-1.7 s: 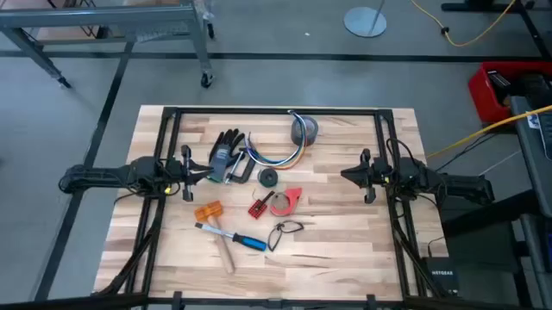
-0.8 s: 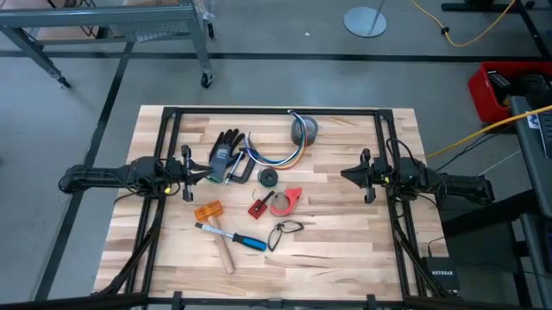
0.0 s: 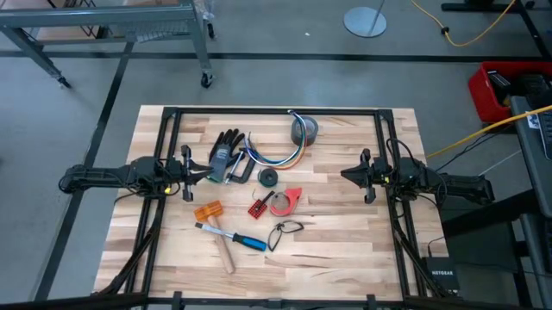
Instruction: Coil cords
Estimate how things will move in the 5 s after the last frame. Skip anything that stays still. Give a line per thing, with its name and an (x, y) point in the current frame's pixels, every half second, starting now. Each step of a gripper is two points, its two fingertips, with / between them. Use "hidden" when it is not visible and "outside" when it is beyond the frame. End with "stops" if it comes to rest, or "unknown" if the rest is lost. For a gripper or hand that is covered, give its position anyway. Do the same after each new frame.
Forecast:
black spool of green wire: (268, 177) (268, 177) (268, 177) (268, 177) (268, 177) (268, 177) (271, 176) (274, 174) (278, 172) (284, 159) (290, 156)
robot's left gripper: (214, 170)/(214, 171) (212, 166)/(212, 168) (210, 161)/(209, 162) (230, 163)/(230, 167) (255, 167)/(260, 171) (255, 167)/(261, 169) (260, 176)/(266, 178) (269, 178)/(272, 179) (275, 175)/(275, 175) (280, 144)/(280, 144) (285, 160)/(285, 160)
robot's right gripper: (341, 175)/(340, 173) (341, 173)/(341, 171) (341, 172)/(341, 170) (341, 171)/(341, 167) (341, 170)/(340, 165) (338, 172)/(338, 167) (337, 173)/(337, 168) (337, 173)/(337, 168) (337, 173)/(337, 168) (339, 168)/(339, 162) (339, 164)/(340, 157)

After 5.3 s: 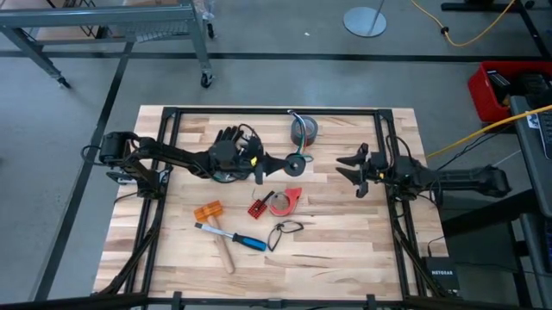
black spool of green wire: (294, 164) (295, 166) (295, 173) (294, 179) (293, 185) (294, 184) (295, 179) (291, 165) (285, 156) (276, 163) (274, 175)
robot's left gripper: (288, 164)/(288, 164) (290, 166)/(290, 166) (290, 172)/(290, 172) (288, 175)/(288, 175) (287, 183)/(287, 183) (288, 190)/(288, 190) (289, 176)/(289, 176) (283, 160)/(283, 160) (283, 156)/(283, 156) (269, 156)/(269, 156) (271, 181)/(271, 181)
robot's right gripper: (335, 168)/(336, 160) (322, 172)/(322, 163) (304, 169)/(305, 160) (305, 170)/(305, 169) (306, 159)/(306, 159) (289, 155)/(289, 155) (285, 178)/(285, 177) (302, 190)/(302, 190) (303, 191)/(303, 191) (323, 179)/(323, 178) (311, 138)/(312, 138)

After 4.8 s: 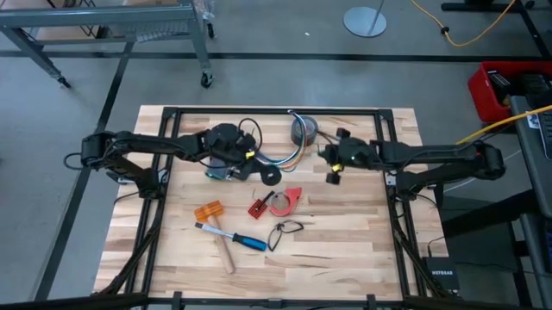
black spool of green wire: (271, 175) (279, 175) (285, 161) (281, 147) (272, 172) (265, 203) (261, 217) (256, 223) (271, 191) (274, 161) (261, 178)
robot's left gripper: (269, 172)/(269, 172) (273, 184)/(273, 184) (279, 157)/(279, 157) (279, 146)/(279, 146) (268, 181)/(268, 181) (258, 206)/(258, 206) (249, 217)/(249, 217) (242, 222)/(242, 222) (262, 196)/(262, 196) (273, 154)/(273, 154) (259, 176)/(259, 176)
robot's right gripper: (318, 153)/(318, 153) (303, 139)/(303, 139) (300, 171)/(300, 171) (331, 191)/(331, 191) (329, 186)/(329, 185) (299, 152)/(299, 151) (300, 135)/(300, 135) (302, 154)/(302, 153) (302, 171)/(302, 171) (315, 176)/(315, 175) (313, 159)/(313, 158)

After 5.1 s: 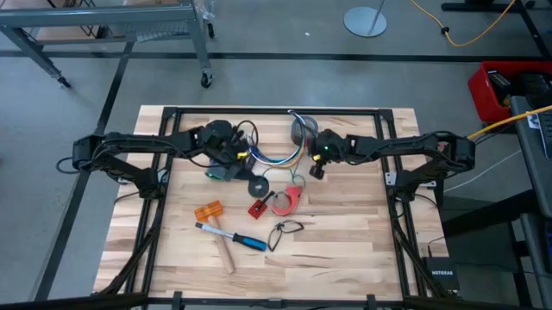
black spool of green wire: (259, 186) (264, 196) (258, 196) (269, 164) (269, 146) (255, 167) (251, 187) (250, 205) (243, 213) (247, 209) (258, 195)
robot's left gripper: (257, 182)/(257, 182) (257, 193)/(257, 193) (244, 198)/(244, 198) (253, 177)/(253, 177) (266, 144)/(266, 144) (253, 163)/(253, 163) (246, 196)/(246, 196) (238, 211)/(238, 211) (225, 218)/(225, 218) (234, 216)/(234, 216) (251, 201)/(251, 201)
robot's right gripper: (309, 154)/(309, 153) (295, 131)/(295, 131) (303, 147)/(303, 147) (321, 162)/(321, 162) (346, 164)/(346, 163) (339, 162)/(339, 162) (315, 144)/(315, 144) (327, 134)/(327, 134) (336, 147)/(336, 147) (329, 143)/(330, 142) (324, 140)/(327, 137)

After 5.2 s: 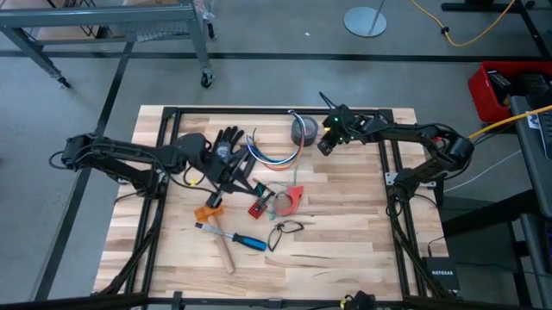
robot's left gripper: (256, 194)/(256, 194) (260, 186)/(260, 186) (263, 185)/(263, 185) (263, 185)/(263, 185) (263, 185)/(263, 185) (263, 185)/(263, 185) (263, 185)/(263, 185) (262, 188)/(262, 188) (263, 185)/(263, 185) stops
robot's right gripper: (322, 139)/(327, 135) (300, 143)/(302, 139) (284, 156)/(284, 149) (278, 171)/(277, 162) (277, 178)/(275, 168) (268, 179)/(266, 169) (267, 180)/(267, 176) (274, 172)/(273, 166) (275, 178)/(274, 168) stops

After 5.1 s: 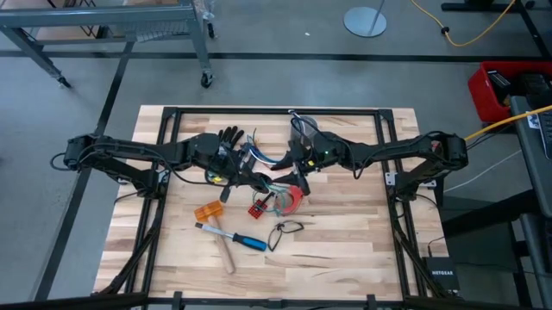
black spool of green wire: (261, 183) (262, 182) (262, 182) (262, 182) (264, 183) (272, 164) (280, 146) (288, 127) (289, 128) (287, 131) (284, 132)
robot's left gripper: (264, 183)/(264, 183) (264, 183)/(264, 183) (264, 183)/(264, 183) (264, 183)/(264, 183) (264, 182)/(264, 182) (264, 160)/(264, 160) (275, 153)/(275, 157) (283, 144)/(284, 151) (278, 137)/(279, 143) (282, 138)/(283, 144) (286, 143)/(287, 146)
robot's right gripper: (274, 182)/(271, 171) (274, 180)/(272, 169) (270, 177)/(268, 167) (265, 179)/(262, 170) (264, 176)/(264, 175) (272, 150)/(272, 150) (282, 120)/(282, 120) (293, 118)/(293, 118) (295, 120)/(295, 119) (290, 123)/(290, 123) (290, 125)/(290, 125)

